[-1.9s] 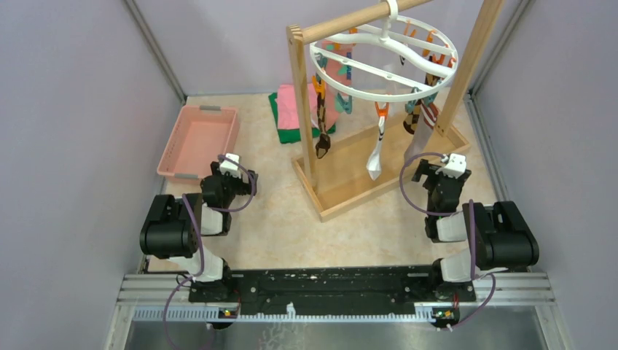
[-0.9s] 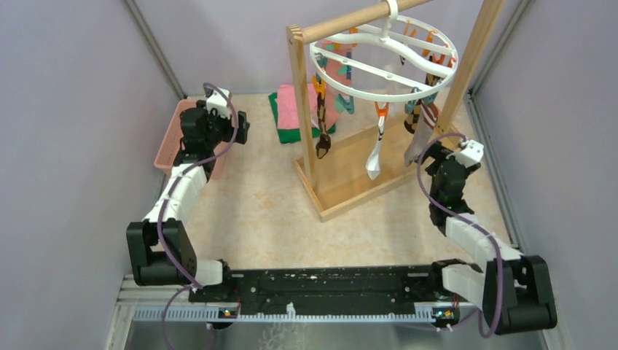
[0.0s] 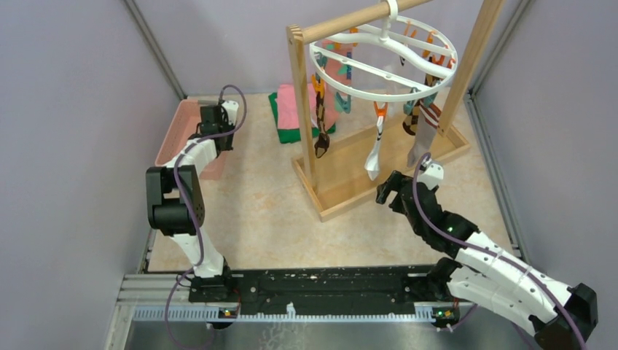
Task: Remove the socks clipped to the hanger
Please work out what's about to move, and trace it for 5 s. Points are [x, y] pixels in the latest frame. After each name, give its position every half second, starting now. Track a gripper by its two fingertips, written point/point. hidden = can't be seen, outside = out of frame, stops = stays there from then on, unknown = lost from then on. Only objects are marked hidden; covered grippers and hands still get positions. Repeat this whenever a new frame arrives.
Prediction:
pink plastic basket: [196, 138] [203, 144] [207, 149] [207, 150] [213, 161] [232, 175] [238, 179] [238, 179] [242, 187] stops
robot's left gripper: [224, 142]/[229, 143] [229, 166]/[237, 168] [236, 174]/[249, 177] [221, 150]/[235, 154] [232, 171]/[234, 172] [252, 189]/[261, 193] [252, 166]/[270, 173] [197, 162]/[214, 166] [208, 186]/[209, 186] [188, 143]/[215, 154] [285, 129]/[301, 152]
robot's right gripper: [379, 186]/[404, 194] [371, 197]/[395, 203] [364, 209]/[388, 213] [362, 216]/[388, 217] [363, 214]/[387, 216] [364, 215]/[388, 216] [363, 216]/[387, 217] [357, 216]/[382, 215] [356, 203]/[383, 199] [363, 164]/[394, 160] [358, 155]/[386, 149]

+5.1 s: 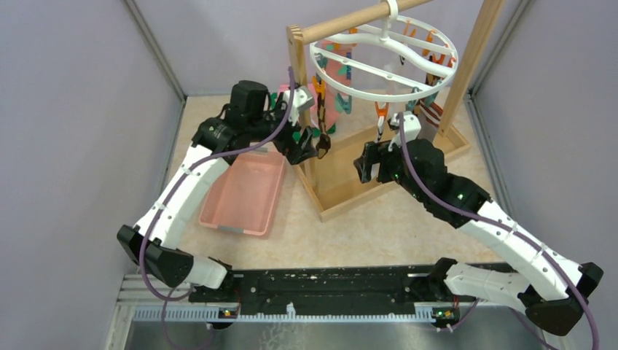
white sock with black stripes: [376, 150] [373, 142] [370, 140] [364, 140] [353, 143] [337, 147] [329, 142] [330, 140] [336, 148] stops
brown argyle sock: [323, 127] [324, 120] [319, 115] [318, 112] [316, 106] [313, 102] [311, 100] [313, 100] [312, 99] stops
grey sock with red stripes: [425, 131] [422, 125] [418, 122] [413, 122] [410, 123] [405, 126] [400, 129] [400, 128] [400, 130] [402, 126] [393, 122]
white round clip hanger: [383, 59] [384, 51] [380, 49] [379, 47] [377, 47] [376, 48] [376, 48] [377, 47] [377, 47] [376, 47] [374, 43]
wooden stand: [384, 115] [386, 107] [384, 103] stops
robot's left gripper: [300, 129]/[316, 152] [294, 106]/[315, 124] [281, 100]/[305, 117] [283, 136]/[300, 161] [296, 143]/[310, 166] [309, 139]/[319, 163] [328, 144]/[337, 173] [326, 134]/[333, 145] [331, 143]/[331, 143] stops
robot's right gripper: [356, 161]/[383, 154] [352, 170]/[378, 164] [351, 160]/[376, 154] [352, 133]/[376, 127] [352, 127]/[355, 126] [331, 131]/[332, 131] [327, 123]/[329, 123] [327, 121]/[330, 121] [332, 124]/[353, 123] [338, 97]/[362, 97] [337, 94]/[363, 93]

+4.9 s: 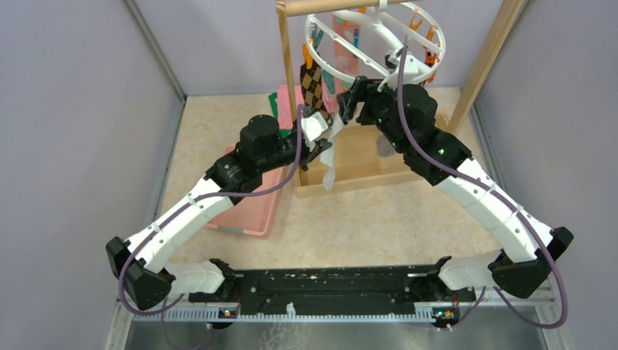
white sock with black stripes: [332, 148] [333, 146] [334, 145] [334, 146] [335, 146] [336, 146] [337, 146] [321, 148] [273, 157] [263, 182] [259, 191]
brown argyle sock: [312, 95] [309, 94] [309, 97] [311, 99] [311, 96] [312, 96] [312, 99] [313, 100] [318, 102] [321, 114] [340, 133]
grey sock with red stripes: [394, 120] [387, 134] [383, 133] hidden hidden hidden hidden hidden hidden [412, 126] [436, 105]
robot's left gripper: [331, 144]/[331, 144] [334, 146]/[334, 146] [334, 147]/[334, 147] [335, 147]/[335, 147] [335, 148]/[335, 148] [336, 149]/[336, 149] [334, 150]/[334, 150] [329, 148]/[329, 148] [268, 139]/[268, 139] [250, 165]/[251, 165] [244, 151]/[266, 172]
robot's right gripper: [338, 95]/[364, 94] [334, 97]/[359, 96] [335, 106]/[360, 109] [331, 92]/[355, 95] [338, 84]/[358, 86] [331, 85]/[353, 86] [337, 85]/[351, 86] [343, 83]/[350, 84] [357, 82]/[364, 83] [379, 93]/[385, 94] [385, 109]/[415, 113]

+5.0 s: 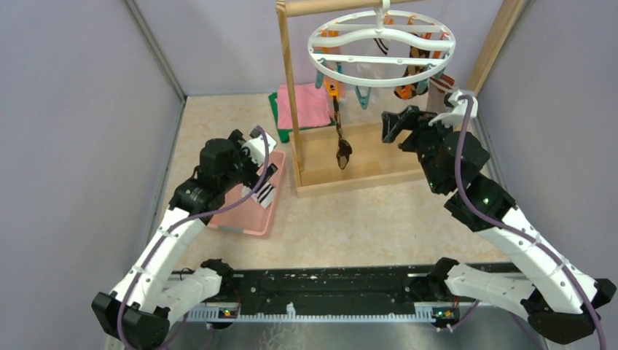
brown argyle sock: [341, 134] [326, 122] [311, 107] [310, 100] [312, 102] [311, 102] [312, 102] [327, 115] [349, 135] [346, 150] [338, 145]
grey sock with red stripes: [437, 103] [421, 116] [406, 128] [400, 126] [399, 123] [401, 127] [401, 127] [406, 125] [420, 109] [429, 94] [427, 106]
robot's left gripper: [245, 150]/[267, 171] [260, 121]/[283, 144] [253, 119]/[279, 139] [248, 120]/[274, 141] [253, 122]/[278, 142] [251, 120]/[277, 140] [248, 119]/[274, 139] [250, 120]/[276, 140] [259, 123]/[282, 144] [287, 138]/[302, 163] [323, 150]/[332, 181]
robot's right gripper: [385, 112]/[415, 116] [333, 160]/[364, 152] [305, 126]/[331, 122] [318, 117]/[319, 117] [332, 131]/[354, 129] [299, 122]/[322, 119] [309, 111]/[317, 110] [335, 123]/[336, 123] [372, 146]/[372, 146] [346, 159]/[347, 159] [338, 151]/[338, 151]

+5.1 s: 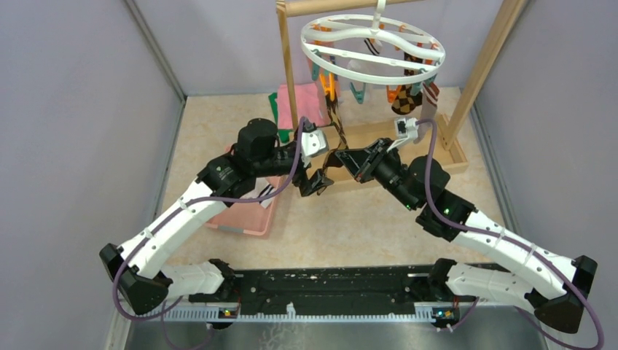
brown argyle sock: [335, 143] [342, 145] [340, 149] [337, 146] [332, 144] [328, 142] [326, 140] [322, 145] [312, 164] [259, 193] [258, 197]
robot's left gripper: [324, 152]/[333, 181] [322, 141]/[336, 171] [310, 78]/[335, 91] [321, 83]/[343, 94] [324, 82]/[345, 93] [333, 83]/[352, 95] [339, 80]/[352, 89] [342, 80]/[343, 81] [339, 82]/[342, 84] [337, 81]/[340, 84] [336, 84]/[343, 90]
robot's right gripper: [337, 151]/[338, 150] [346, 152]/[347, 152] [340, 156]/[340, 156] [333, 158]/[333, 157] [327, 155]/[328, 155] [323, 155]/[324, 155] [321, 154]/[322, 153] [319, 155]/[320, 154] [311, 158]/[312, 158] [252, 182]/[253, 182] [253, 201]/[273, 187]

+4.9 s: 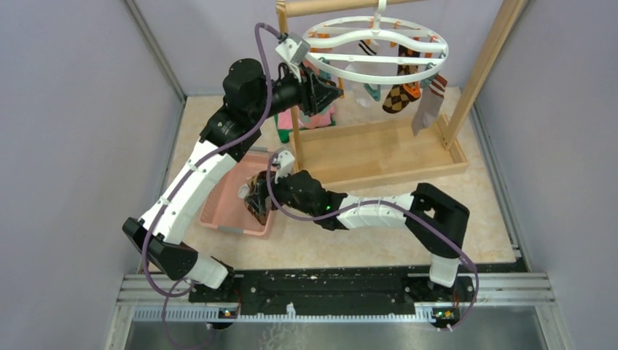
grey sock with red stripes: [429, 104] [424, 109] [424, 111] [420, 114] [426, 112] [423, 111] [400, 125] [358, 142] [334, 142] [329, 139] [330, 144]
white round clip hanger: [376, 50] [376, 49] [372, 49] [372, 49] [373, 49] [375, 49] [371, 49] stops
robot's left gripper: [336, 84]/[343, 90] [324, 86]/[344, 106] [298, 121]/[317, 147] [295, 130]/[314, 155] [295, 136]/[313, 161] [295, 138]/[312, 162] [296, 138]/[313, 164] [304, 143]/[318, 169] [314, 142]/[326, 170] [317, 155]/[322, 165] [321, 155]/[321, 155]
robot's right gripper: [245, 198]/[264, 185] [307, 165]/[332, 157] [341, 146]/[368, 143] [393, 141]/[423, 146] [410, 124]/[436, 130] [421, 120]/[422, 120] [389, 135]/[390, 135] [346, 144]/[347, 144] [320, 143]/[321, 143] [314, 142]/[315, 141] [331, 135]/[343, 135]

